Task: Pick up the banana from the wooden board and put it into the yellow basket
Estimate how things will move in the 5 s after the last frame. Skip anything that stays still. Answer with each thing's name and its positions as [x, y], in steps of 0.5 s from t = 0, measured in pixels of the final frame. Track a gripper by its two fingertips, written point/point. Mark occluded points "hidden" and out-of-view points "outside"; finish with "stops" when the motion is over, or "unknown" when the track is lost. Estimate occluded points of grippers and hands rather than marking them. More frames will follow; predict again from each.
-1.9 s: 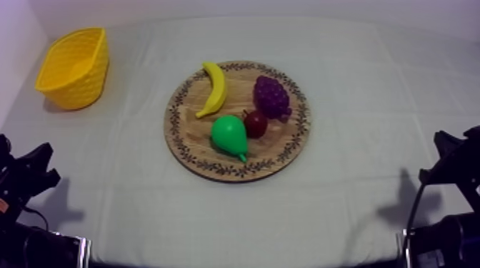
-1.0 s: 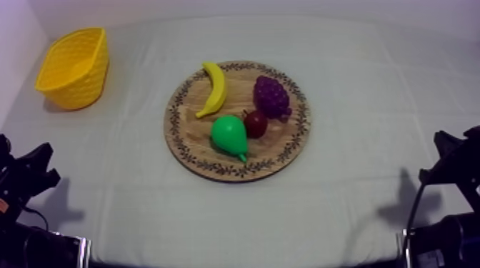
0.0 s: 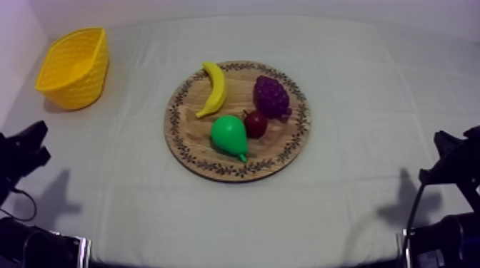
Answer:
robot's left gripper: [46, 128]/[47, 128] [42, 57]/[42, 57] outside outside [205, 9]/[205, 9] [203, 32]/[203, 32] [193, 34]/[203, 33] [181, 36]/[222, 30] [190, 50]/[229, 44] [195, 64]/[238, 61] [194, 79]/[232, 76]

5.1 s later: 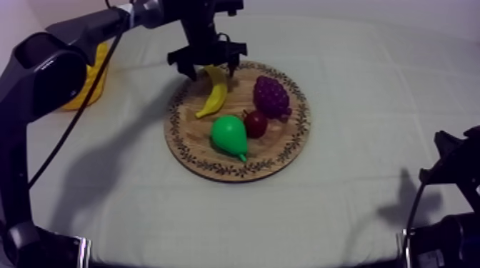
yellow banana: [217, 90] [216, 90] [212, 89] [171, 59] [134, 49] [99, 51] [63, 53] [58, 59] [60, 66] [61, 70] hidden
robot's left gripper: [195, 80]/[232, 78] [206, 84]/[234, 83] [211, 86]/[227, 86] [182, 58]/[199, 55] [101, 9]/[120, 2] outside [50, 36]/[64, 30] [64, 57]/[78, 52] [55, 67]/[80, 57] [34, 50]/[59, 41] [20, 57]/[30, 54]

